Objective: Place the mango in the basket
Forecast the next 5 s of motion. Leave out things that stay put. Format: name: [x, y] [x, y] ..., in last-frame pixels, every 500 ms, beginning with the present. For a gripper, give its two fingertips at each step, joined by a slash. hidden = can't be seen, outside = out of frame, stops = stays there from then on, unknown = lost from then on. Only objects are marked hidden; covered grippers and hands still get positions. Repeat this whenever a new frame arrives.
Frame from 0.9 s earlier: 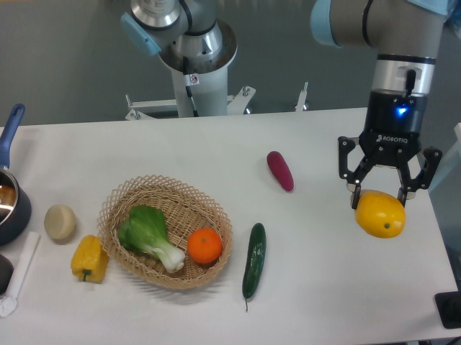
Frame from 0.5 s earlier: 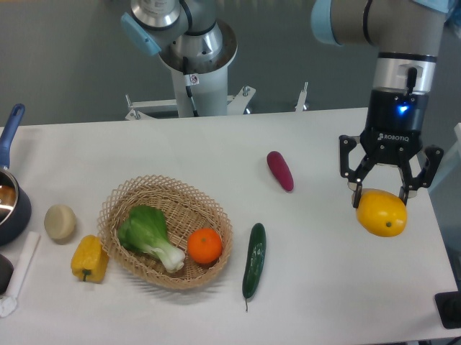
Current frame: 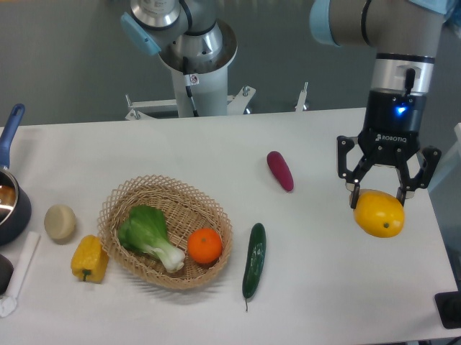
yellow mango: [379, 213] [350, 210] [297, 212] [221, 220] [163, 229] [143, 241] [138, 249] [136, 251] [139, 254] [146, 251] [146, 250]
gripper: [394, 211]/[367, 209] [383, 209]/[356, 206] [315, 209]/[292, 206] [233, 224]/[213, 219] [186, 230]/[169, 223] [167, 242]/[151, 234] [164, 253]/[147, 245] [164, 258]/[142, 246] [170, 257]/[137, 238] [179, 244]/[143, 226] [310, 214]/[260, 211]

